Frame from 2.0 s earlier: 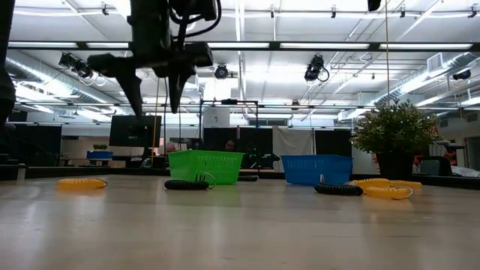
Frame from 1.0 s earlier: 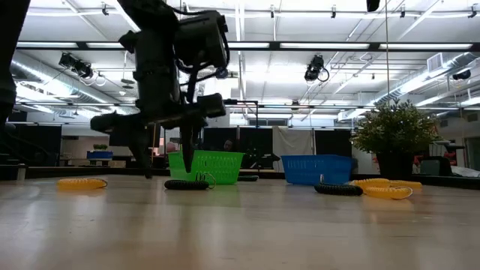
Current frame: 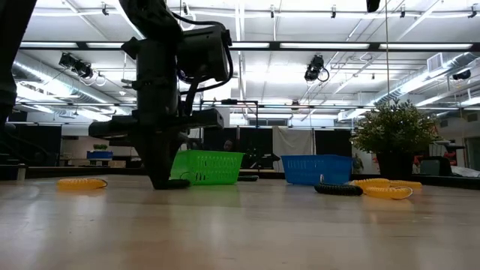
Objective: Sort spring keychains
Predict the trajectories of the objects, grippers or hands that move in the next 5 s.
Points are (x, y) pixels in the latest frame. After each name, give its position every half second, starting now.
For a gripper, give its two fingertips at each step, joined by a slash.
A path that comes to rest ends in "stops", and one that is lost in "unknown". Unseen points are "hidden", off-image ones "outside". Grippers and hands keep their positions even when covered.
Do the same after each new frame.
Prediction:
black spring keychain: (173, 184) (218, 113) (263, 9) hidden hidden hidden (215, 52) (214, 93) (212, 131) (209, 154) (207, 177)
robot's left gripper: (163, 193)/(166, 193) (210, 110)/(211, 110) outside outside outside outside (207, 35)/(208, 35) (205, 100)/(205, 100) (205, 140)/(206, 140) (203, 149)/(204, 148) (198, 150)/(211, 146)

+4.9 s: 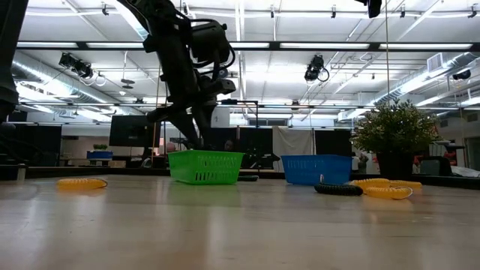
yellow spring keychain: (403, 184) (403, 184) (403, 184) (403, 184) (403, 184) (403, 184) (403, 184) (403, 184) (404, 184) (407, 184) (418, 137)
robot's left gripper: (199, 150)/(209, 147) (228, 116)/(241, 110) outside outside outside outside outside outside outside stops
robot's right gripper: outside outside outside (364, 14)/(366, 20) (389, 52)/(395, 56) (388, 106)/(397, 107) (401, 154)/(413, 153) (396, 175)/(407, 174) (401, 190)/(412, 189) (405, 193)/(408, 192) (398, 149)/(398, 149)

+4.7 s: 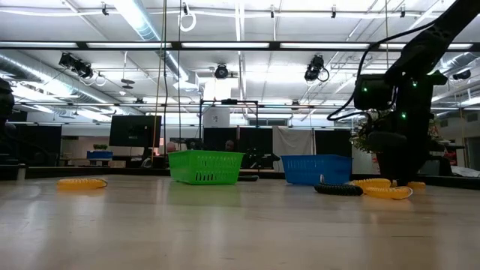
yellow spring keychain: (408, 184) (425, 105) (441, 28) (445, 4) hidden hidden hidden hidden hidden (308, 106) (312, 136)
robot's right gripper: (407, 189)/(408, 189) (389, 110)/(389, 110) (445, 21)/(445, 21) outside outside outside outside outside (306, 59)/(306, 59) (296, 110)/(296, 110) (304, 151)/(304, 151)

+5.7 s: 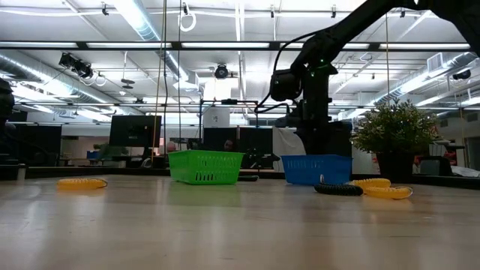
yellow spring keychain: (371, 184) (371, 184) (371, 184) (371, 184) (371, 184) (371, 184) (371, 184) (371, 184) (371, 184) (372, 184) (350, 130)
robot's right gripper: (310, 162)/(316, 162) (306, 127)/(320, 130) (329, 45)/(336, 56) outside outside/(368, 4) (372, 53)/(358, 66) (386, 127)/(364, 131) (399, 177)/(372, 172) (400, 189)/(372, 182) (402, 194)/(392, 192) (368, 165)/(367, 165)

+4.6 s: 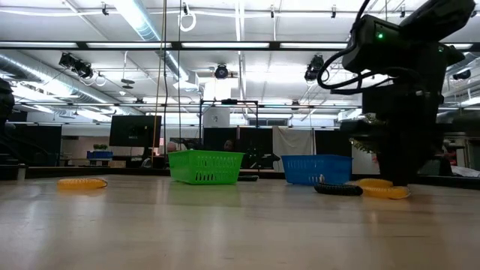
yellow spring keychain: (373, 184) (344, 117) (334, 39) (331, 18) (324, 42) (316, 65) (317, 104) (321, 147) (317, 161) (313, 174) (312, 176)
robot's right gripper: (394, 193)/(391, 192) (355, 144)/(355, 144) (354, 13)/(354, 14) outside outside (303, 56)/(303, 56) (309, 94)/(309, 94) (314, 146)/(314, 146) (312, 162)/(312, 162) (306, 163)/(311, 164) (296, 135)/(304, 139)

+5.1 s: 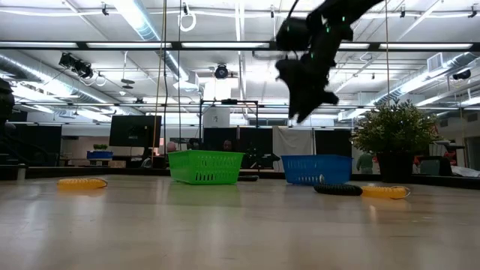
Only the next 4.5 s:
yellow spring keychain: (384, 192) (384, 192) (384, 192) (384, 192) (384, 192) (384, 192) (384, 192) (384, 192) (387, 187) (377, 147)
robot's right gripper: (290, 117)/(297, 122) (289, 47)/(289, 48) outside outside (393, 12)/(356, 29) (408, 120)/(369, 123) (419, 174)/(377, 169) (433, 202)/(390, 194) (401, 195)/(399, 195) (383, 146)/(383, 146)

